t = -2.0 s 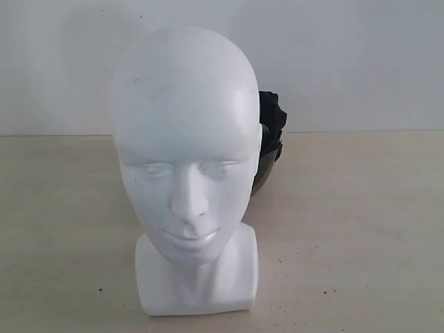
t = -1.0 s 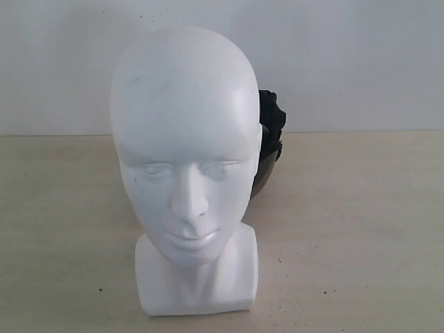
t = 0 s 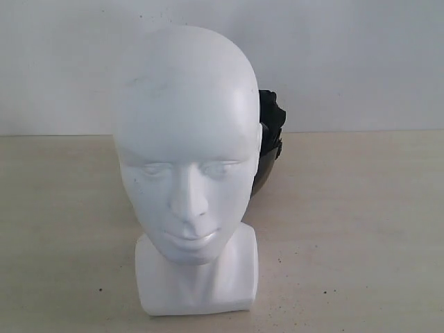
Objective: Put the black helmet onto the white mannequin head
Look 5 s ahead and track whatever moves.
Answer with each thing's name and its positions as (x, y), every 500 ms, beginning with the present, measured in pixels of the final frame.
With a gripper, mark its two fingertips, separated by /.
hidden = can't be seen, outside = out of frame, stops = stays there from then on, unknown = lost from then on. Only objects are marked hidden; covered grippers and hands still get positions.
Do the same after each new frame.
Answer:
black helmet with tinted visor: (223, 148) (223, 148) (223, 148) (223, 148) (223, 148) (223, 148) (223, 148) (224, 148) (244, 151) (287, 160) (319, 174)
right gripper: outside outside outside (402, 42)/(403, 71) (310, 76)/(326, 104) (280, 80)/(290, 109) (266, 76)/(277, 104) (263, 86)/(276, 118) (281, 96)/(297, 132) (320, 95)/(340, 134) (355, 108)/(376, 148)

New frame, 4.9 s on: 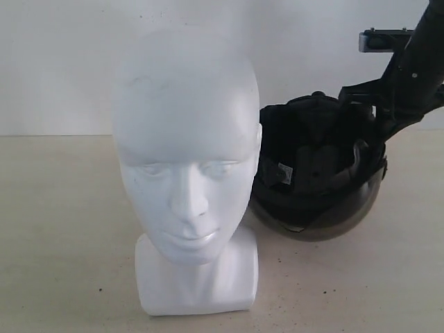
black helmet with tinted visor: (314, 168) (340, 200) (365, 234) (390, 252) (402, 248) (405, 243) (410, 241) (416, 239) stops
right gripper: (344, 101)/(368, 142) (398, 135)/(410, 171) (441, 163)/(443, 194) outside outside outside outside outside outside outside (349, 159)/(364, 194)

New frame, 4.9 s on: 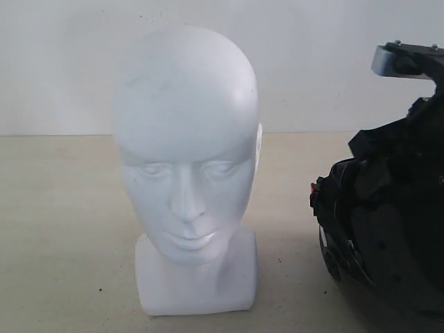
black helmet with tinted visor: (416, 239) (416, 239) (416, 239) (416, 239) (416, 239) (416, 239) (422, 233) (436, 217) (443, 186) (443, 106) (443, 40)
right gripper: (352, 146)/(364, 184) (333, 212)/(361, 232) (312, 208)/(343, 236) (297, 239)/(337, 258) (283, 259)/(327, 271) (273, 259)/(316, 271) (279, 245)/(324, 260) (304, 217)/(358, 234) (339, 176)/(388, 194) (386, 72)/(407, 102) (404, 9)/(418, 27)

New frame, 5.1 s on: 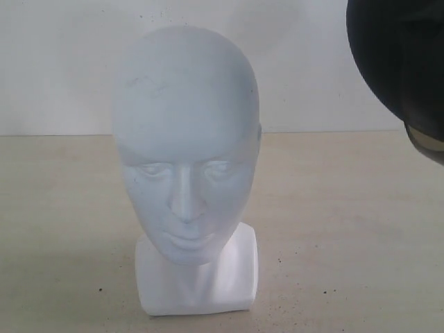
black helmet with tinted visor: (443, 28) (443, 10) (417, 6) (390, 1) (349, 0) (262, 0) hidden hidden hidden hidden hidden

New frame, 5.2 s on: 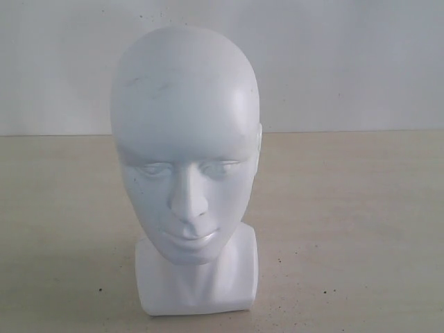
black helmet with tinted visor: hidden hidden hidden hidden (176, 0) (119, 0) (86, 0) (65, 0) (60, 0) (66, 5) (76, 10)

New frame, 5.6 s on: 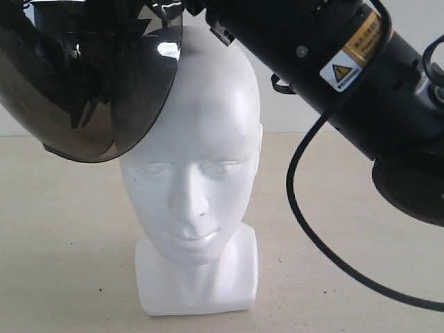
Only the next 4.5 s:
black helmet with tinted visor: (87, 17) (97, 42) (108, 56) (125, 73) (146, 85) (165, 101) (173, 126) stops
right gripper: (142, 0)/(156, 0) (163, 0)/(177, 0) (177, 0)/(191, 0) (194, 0)/(205, 3) (219, 10)/(232, 17) (248, 52)/(264, 56) (298, 83)/(309, 69) (390, 22)/(408, 7) (364, 89)/(379, 74) (349, 128)/(362, 114)
left gripper: outside outside outside outside outside outside (187, 0)/(187, 0) (225, 1)/(222, 0) (230, 1)/(226, 0) (232, 1)/(229, 0)

